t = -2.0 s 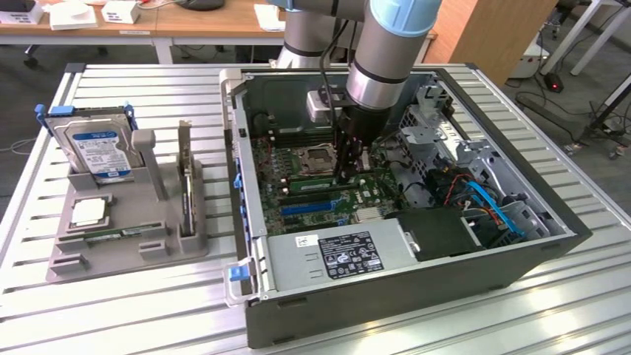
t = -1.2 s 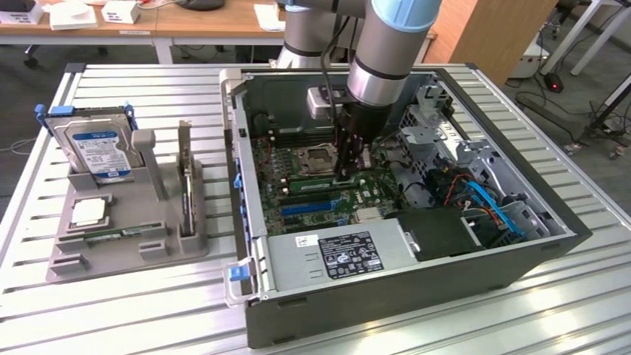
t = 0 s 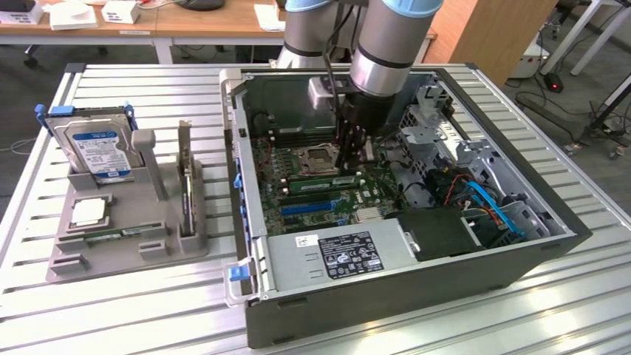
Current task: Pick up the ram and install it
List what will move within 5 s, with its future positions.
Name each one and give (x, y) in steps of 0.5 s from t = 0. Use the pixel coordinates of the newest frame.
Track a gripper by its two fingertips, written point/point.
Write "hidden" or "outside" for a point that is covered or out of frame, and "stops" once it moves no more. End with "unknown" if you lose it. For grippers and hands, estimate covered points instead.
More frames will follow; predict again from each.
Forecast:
gripper: (341, 167)/(343, 173) (341, 166)/(343, 172) (341, 166)/(343, 172) (341, 166)/(344, 172) (342, 168)/(343, 171) (342, 169)/(342, 169) (342, 169)/(342, 169) (342, 169)/(342, 169) (341, 169)/(341, 169) (334, 170)/(334, 170) (328, 171)/(328, 171)

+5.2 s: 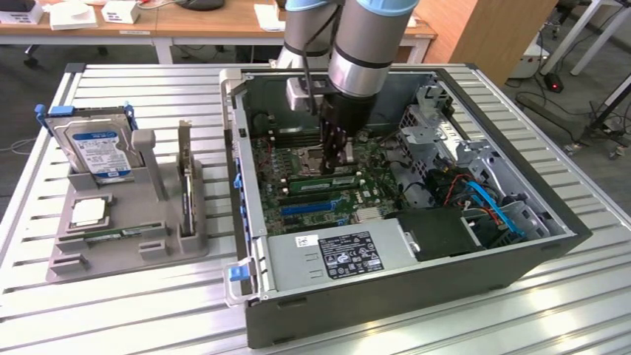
gripper: (326, 172)/(326, 172) (319, 172)/(319, 172) (312, 173)/(312, 173) (307, 174)/(307, 174) (303, 175)/(303, 175) (301, 175)/(301, 175) stops

